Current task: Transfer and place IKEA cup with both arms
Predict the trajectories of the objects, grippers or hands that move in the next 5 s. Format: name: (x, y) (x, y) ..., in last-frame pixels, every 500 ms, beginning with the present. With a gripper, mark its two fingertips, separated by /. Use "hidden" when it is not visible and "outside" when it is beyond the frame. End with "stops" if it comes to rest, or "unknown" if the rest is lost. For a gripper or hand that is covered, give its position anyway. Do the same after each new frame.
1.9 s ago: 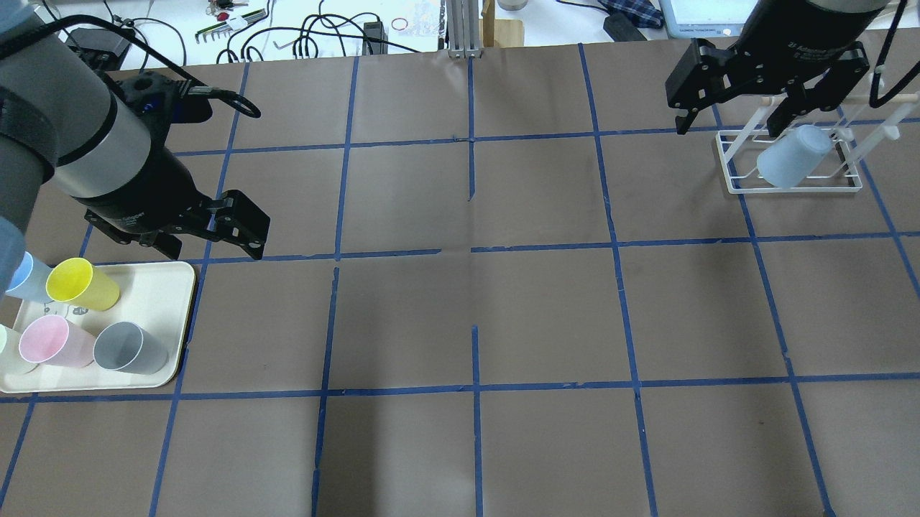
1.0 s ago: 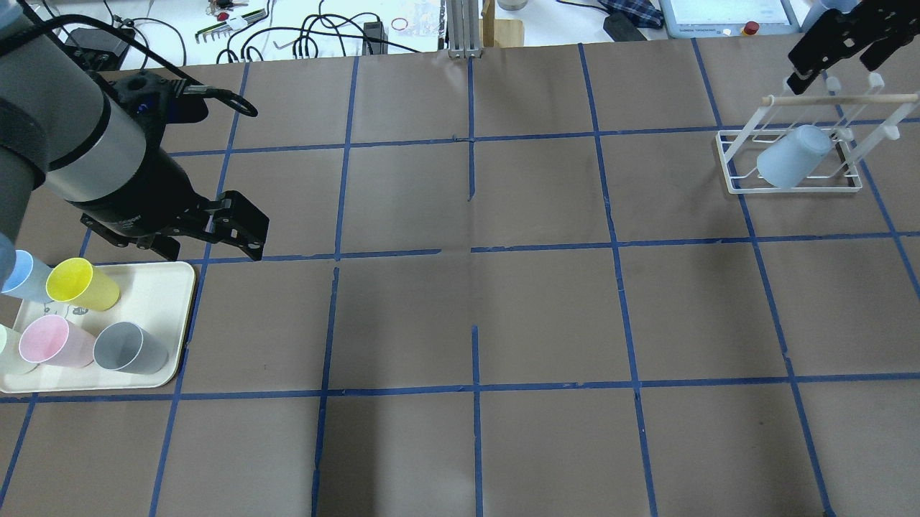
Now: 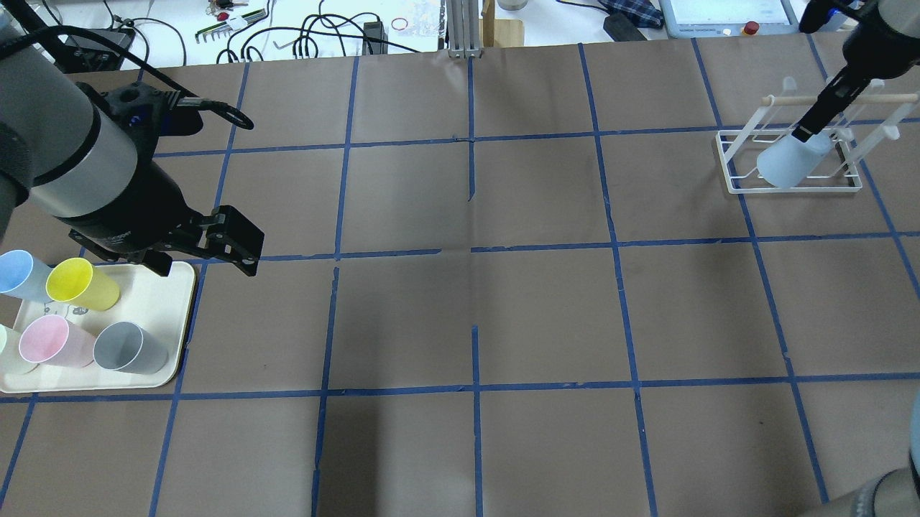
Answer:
light blue plastic cup: (793, 157) (793, 157) (793, 157) (793, 157) (793, 157) (793, 157) (797, 153) (818, 136) (801, 137) (733, 157) (653, 158)
robot's left gripper: (172, 267)/(250, 267) (175, 267)/(252, 268) (176, 261)/(253, 261) (176, 259)/(253, 259) (177, 260)/(254, 258) (179, 261)/(255, 261) (180, 264)/(256, 263) (178, 268)/(255, 266) (183, 285)/(258, 284) (177, 274)/(252, 272) (208, 229)/(277, 217)
robot's right gripper: (801, 135)/(836, 99) (806, 149)/(841, 117) (791, 148)/(826, 117) (786, 152)/(820, 123) (784, 154)/(816, 127) (785, 154)/(811, 132) (788, 149)/(812, 129) (807, 130)/(833, 109) (809, 118)/(837, 97) (725, 148)/(747, 146) (655, 131)/(671, 156)

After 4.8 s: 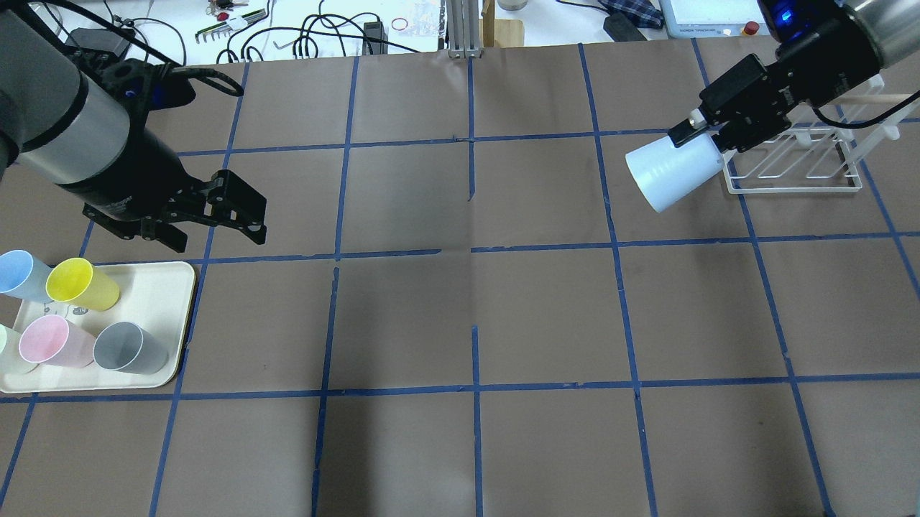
light blue plastic cup: (674, 169) (605, 131) (536, 92) (472, 70) (425, 72) (390, 79) (376, 90) (374, 92) (320, 130) (252, 178) (185, 225)
robot's left gripper: (189, 243)/(261, 235) (265, 210)/(323, 182) (303, 166)/(330, 100) (330, 121)/(332, 32) (341, 85)/outside (356, 88)/outside (373, 76)/(369, 36) (371, 59)/(371, 55) (349, 65)/(349, 62) (280, 118)/(282, 115) (212, 206)/(215, 205)
robot's right gripper: (671, 141)/(688, 159) (616, 89)/(626, 131) (555, 43)/(562, 100) (475, 28)/(484, 91) (431, 32)/(442, 97) (402, 37)/(415, 102) (386, 47)/(401, 112) (386, 42)/(403, 116) (406, 13)/(427, 107) (460, 90)/(502, 151) (539, 165)/(596, 185)

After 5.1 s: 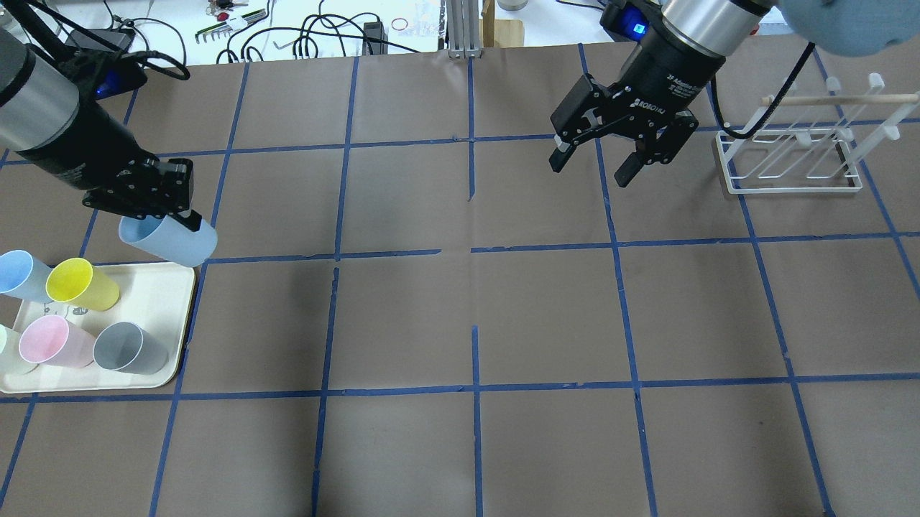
light blue plastic cup: (168, 237) (124, 244) (129, 255) (138, 273) (139, 289) (144, 296) stops
robot's left gripper: (194, 223)/(197, 222) (139, 239)/(142, 239) (150, 252)/(152, 252) (159, 271)/(161, 272) (158, 287)/(160, 288) (159, 290)/(161, 290) (134, 285)/(172, 289) (113, 233)/(171, 230) (179, 204)/(249, 211) (206, 220)/(279, 231) (162, 226)/(238, 232)
robot's right gripper: (555, 168)/(614, 183) (570, 150)/(636, 163) (585, 127)/(654, 131) (596, 79)/(667, 82) (602, 106)/(676, 109) (615, 123)/(692, 124) (618, 133)/(696, 135) stops

